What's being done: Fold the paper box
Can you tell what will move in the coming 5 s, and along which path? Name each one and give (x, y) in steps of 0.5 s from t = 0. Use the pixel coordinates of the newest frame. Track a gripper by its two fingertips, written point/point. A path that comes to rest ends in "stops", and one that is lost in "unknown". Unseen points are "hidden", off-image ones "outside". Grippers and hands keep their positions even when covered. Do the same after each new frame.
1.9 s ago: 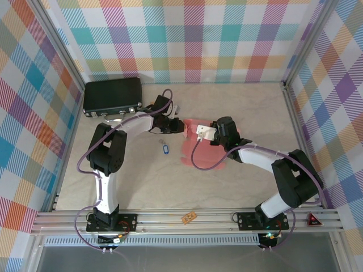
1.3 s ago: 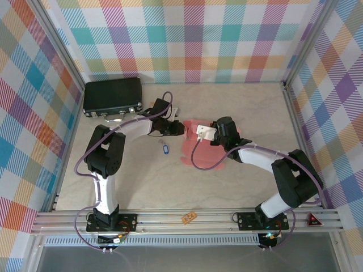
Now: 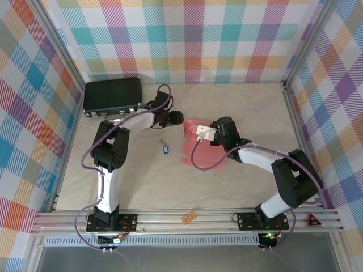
robot's left gripper: (171, 122)/(180, 120) (174, 132)/(182, 130) (173, 130)/(180, 129) (177, 133)/(183, 133) (181, 135)/(186, 136) (188, 133)/(193, 135) (190, 133)/(195, 135) (186, 133)/(192, 136) (184, 131)/(190, 133) (186, 127)/(190, 129) (187, 128)/(189, 129)

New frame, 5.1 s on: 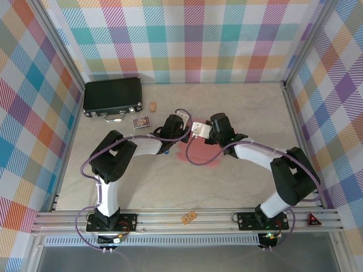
pink paper box: (203, 141) (197, 145) (195, 148) (194, 148) (195, 148) (196, 148) (197, 148) (197, 148) (198, 148) (199, 147) (201, 146)
robot's left gripper: (187, 128)/(189, 128) (184, 130)/(185, 130) (181, 133)/(182, 134) stops
robot's right gripper: (204, 130)/(206, 125) (206, 125)/(214, 113) (235, 126)/(248, 120) (225, 139)/(235, 134) (217, 144)/(225, 139) (211, 142)/(219, 136) (209, 138)/(217, 133) (208, 137)/(214, 133) (211, 136)/(215, 133) (211, 130)/(214, 128) (211, 129)/(214, 128)

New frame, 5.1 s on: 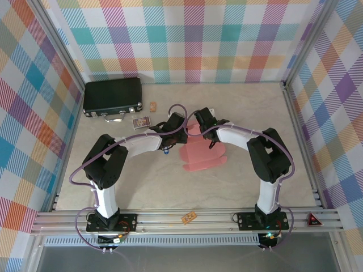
pink paper box: (201, 146) (198, 148) (197, 148) (199, 147) (200, 147) (199, 146) (199, 147) (199, 147) (205, 143) (211, 139) (215, 138)
robot's left gripper: (182, 135)/(182, 135) (181, 135)/(182, 135) (181, 135)/(182, 135) (181, 135)/(182, 135) (181, 135)/(182, 135) (182, 134)/(182, 135) (181, 135)/(182, 135) (182, 135)/(183, 135) (185, 133)/(185, 133) (187, 144)/(187, 144) (200, 154)/(200, 154)
robot's right gripper: (211, 129)/(214, 128) (209, 136)/(215, 134) (211, 138)/(214, 137) (212, 134)/(213, 133) (212, 133)/(213, 133) (211, 134)/(214, 133) (208, 137)/(217, 135) (206, 139)/(220, 136) (208, 135)/(222, 131) (224, 130)/(239, 129) (230, 127)/(245, 128)

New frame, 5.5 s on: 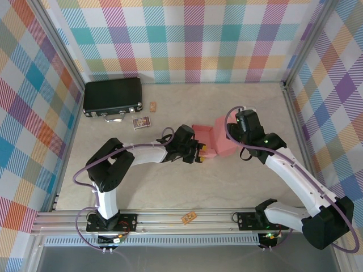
pink paper box: (220, 138) (223, 140) (229, 140) (228, 141) (225, 142) (220, 139) (213, 137) stops
robot's left gripper: (204, 157)/(205, 151) (195, 153)/(199, 138) (188, 154)/(195, 141) (192, 132)/(201, 128) (182, 135)/(189, 131) (177, 138)/(183, 135) (175, 140)/(180, 137) (177, 142)/(181, 139) (183, 143)/(186, 141) (180, 140)/(184, 138) (189, 109)/(194, 108)
robot's right gripper: (232, 127)/(247, 128) (234, 128)/(249, 129) (237, 133)/(251, 136) (226, 140)/(233, 141) (211, 134)/(216, 134) (200, 138)/(205, 137) (199, 143)/(203, 142) (198, 143)/(202, 141) (196, 128)/(202, 126) (212, 125)/(219, 123) (218, 149)/(224, 147)

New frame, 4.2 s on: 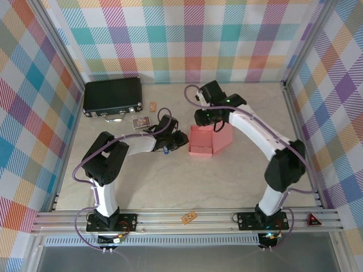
pink paper box: (211, 137) (211, 137) (211, 137) (211, 137) (210, 138) (211, 140) (213, 139) (213, 136) (212, 133) (207, 133) (205, 133)
robot's left gripper: (184, 143)/(186, 141) (183, 122)/(187, 121) (193, 111)/(197, 111) (192, 125)/(195, 125) (184, 138)/(187, 138) (187, 150)/(190, 149) (188, 151)/(191, 150) (188, 151)/(191, 150) (187, 153)/(190, 152) (178, 151)/(183, 150) (183, 151)/(188, 149)
robot's right gripper: (200, 120)/(206, 118) (218, 135)/(224, 133) (219, 160)/(224, 158) (222, 162)/(225, 161) (226, 150)/(229, 150) (220, 138)/(223, 138) (226, 149)/(234, 150) (225, 154)/(230, 156) (224, 151)/(226, 152) (220, 146)/(222, 146) (220, 146)/(222, 146)

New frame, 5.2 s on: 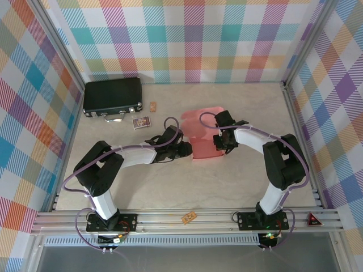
robot's left gripper: (184, 151)/(190, 149) (185, 148)/(190, 147) (182, 143)/(189, 142) (175, 127)/(184, 126) (185, 127)/(187, 127) (187, 127)/(187, 127) (186, 129)/(186, 129) (183, 128)/(183, 128) stops

